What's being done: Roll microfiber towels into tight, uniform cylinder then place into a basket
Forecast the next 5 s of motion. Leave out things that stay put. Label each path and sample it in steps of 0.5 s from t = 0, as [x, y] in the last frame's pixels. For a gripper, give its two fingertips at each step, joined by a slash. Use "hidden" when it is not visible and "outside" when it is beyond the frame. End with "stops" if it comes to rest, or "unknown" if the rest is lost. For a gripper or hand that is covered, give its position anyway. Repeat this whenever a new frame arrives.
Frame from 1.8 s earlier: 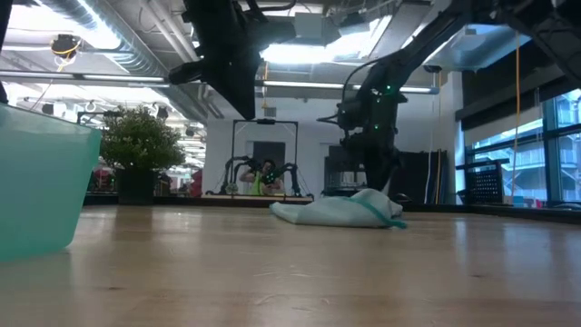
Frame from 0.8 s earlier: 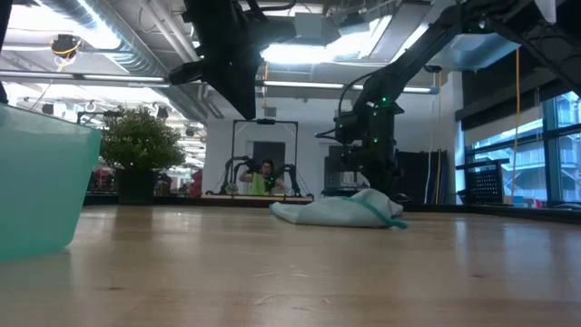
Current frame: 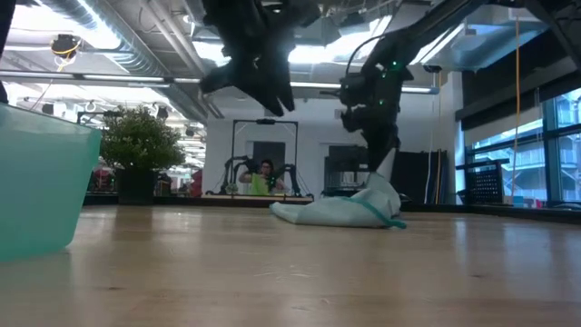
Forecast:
pale microfiber towel with teal trim: [352, 203] [352, 203] [352, 203] [352, 203] [350, 203] [346, 197] [326, 171] [309, 150] [306, 139] [312, 144] [323, 162]
robot's left gripper: [283, 114]/[291, 109] [360, 163]/[365, 162] [369, 198]/[372, 199] [370, 205]/[371, 207] [358, 226]/[358, 228] [343, 214]/[343, 214] [307, 107]/[307, 107] [271, 64]/[271, 64] [250, 54]/[250, 54] [258, 54]/[258, 54] [269, 72]/[269, 72]
robot's right gripper: [371, 170]/[371, 170] [372, 170]/[372, 170] [373, 170]/[373, 170] [372, 170]/[372, 170] [372, 170]/[372, 170] [373, 166]/[373, 166] [376, 125]/[376, 125] [377, 74]/[377, 74] [371, 59]/[371, 59] [381, 68]/[381, 68] [412, 102]/[412, 102]

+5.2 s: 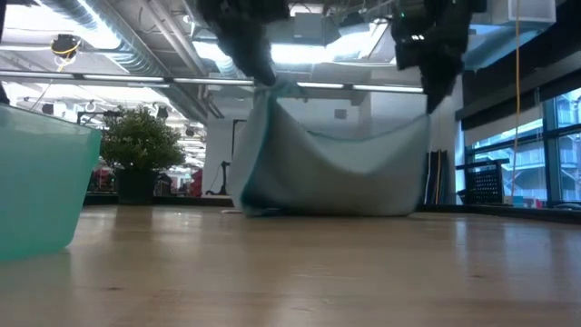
pale microfiber towel with teal trim: [327, 169] [352, 194] [363, 207] [372, 218] stops
robot's left gripper: [274, 86]/[274, 86] [278, 151]/[278, 151] [252, 204]/[252, 204] [260, 209]/[255, 206] [247, 147]/[245, 142] [251, 175]/[254, 174] [240, 181]/[243, 180] [233, 181]/[235, 179] stops
robot's right gripper: [427, 112]/[427, 112] [500, 173]/[500, 173] [528, 178]/[528, 178] [507, 171]/[499, 179] [435, 151]/[428, 160] [439, 211]/[433, 216] [433, 221]/[430, 221] [419, 187]/[419, 188] [476, 146]/[462, 159] [491, 158]/[471, 171] [475, 189]/[452, 197]

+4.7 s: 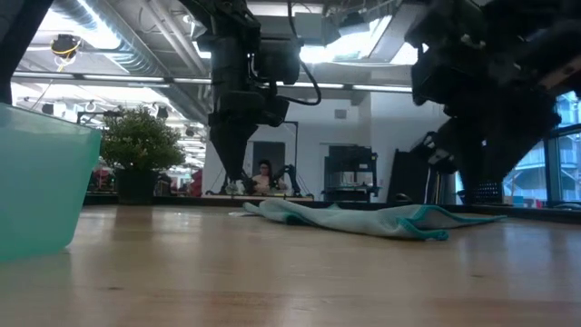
pale microfiber towel with teal trim: [374, 221] [374, 221] [369, 214] [358, 196] [346, 178] [350, 180] [363, 195] [377, 210] stops
robot's left gripper: [235, 180]/[237, 179] [236, 180]/[237, 179] [236, 180]/[237, 179] [235, 180]/[235, 179] [225, 175]/[223, 174] [234, 126]/[231, 122] [280, 116]/[280, 114] [302, 121]/[306, 120] [279, 169]/[284, 167] [281, 195]/[286, 192] [273, 219]/[279, 218]
robot's right gripper: [496, 178]/[474, 189] [458, 228]/[437, 232] [436, 249]/[425, 255] [402, 186]/[402, 187] [312, 49]/[312, 49] [319, 56]/[319, 56] [316, 82]/[316, 82] [318, 86]/[318, 86] [323, 95]/[323, 95] stops

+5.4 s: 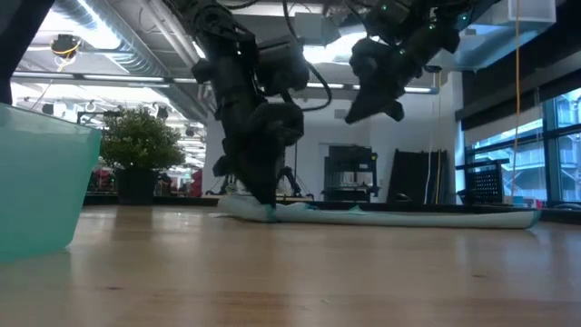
pale microfiber towel with teal trim: [374, 214] [340, 200] [329, 203] [322, 207] [322, 210] [322, 210] [321, 211] stops
robot's left gripper: [270, 208]/[271, 208] [267, 152]/[267, 152] [234, 154]/[234, 154] [191, 165]/[191, 165] [193, 166]/[188, 162] [286, 149]/[286, 148] [294, 194]/[294, 195] [294, 199]/[294, 200] [290, 208]/[290, 209] [290, 209]/[289, 210] [284, 206]/[284, 206]
robot's right gripper: [346, 120]/[346, 120] [370, 181]/[370, 181] [360, 220]/[360, 220] [365, 221]/[365, 221] [362, 220]/[362, 220] [361, 219]/[361, 219] [356, 217]/[356, 217] stops

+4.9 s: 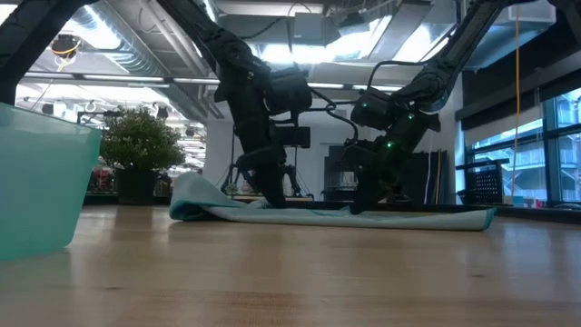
pale microfiber towel with teal trim: [319, 212] [311, 207] [309, 207] [309, 207] [308, 206] [304, 202] [301, 199] [300, 198] stops
robot's left gripper: [283, 211]/[283, 211] [284, 180]/[284, 180] [266, 175]/[266, 175] [270, 180]/[269, 179] [269, 179]/[269, 179] [268, 145]/[268, 145] [254, 135]/[254, 135] [252, 135]/[252, 135] [246, 133]/[246, 133] [246, 133]/[246, 133] [242, 131]/[242, 131]
robot's right gripper: [354, 215]/[354, 215] [354, 215]/[354, 215] [354, 215]/[354, 215] [353, 214]/[353, 214] [353, 214]/[353, 214] [358, 212]/[358, 212] [368, 177]/[368, 177] [460, 133]/[458, 134] [495, 168]/[477, 176] [498, 222]/[480, 224] [488, 224]/[487, 224]

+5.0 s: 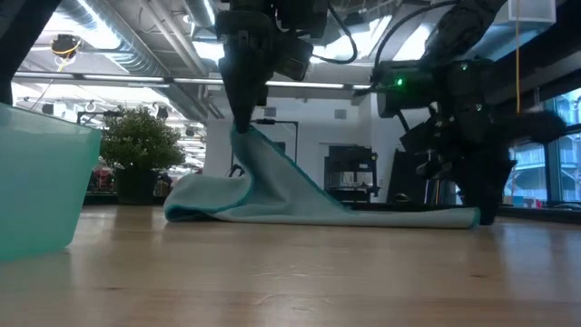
pale microfiber towel with teal trim: [297, 196] [293, 177] [296, 149] [295, 135] [304, 140] [314, 152] [322, 169] [320, 188] [317, 203] [315, 208] [313, 210]
robot's left gripper: [242, 131]/[242, 131] [242, 80]/[242, 80] [250, 20]/[250, 20] [232, 13]/[232, 13] [248, 38]/[248, 38] [240, 44]/[240, 44] [219, 66]/[219, 66] [200, 121]/[200, 121] [219, 156]/[219, 156] [215, 173]/[215, 173] [221, 173]/[222, 174]
robot's right gripper: [488, 224]/[487, 224] [426, 139]/[425, 139] [384, 78]/[384, 78] [372, 36]/[372, 36] [377, 60]/[377, 60] [397, 57]/[397, 57] [434, 97]/[434, 97] [458, 152]/[458, 152] [438, 186]/[438, 186] [417, 182]/[417, 182] [401, 178]/[402, 176]

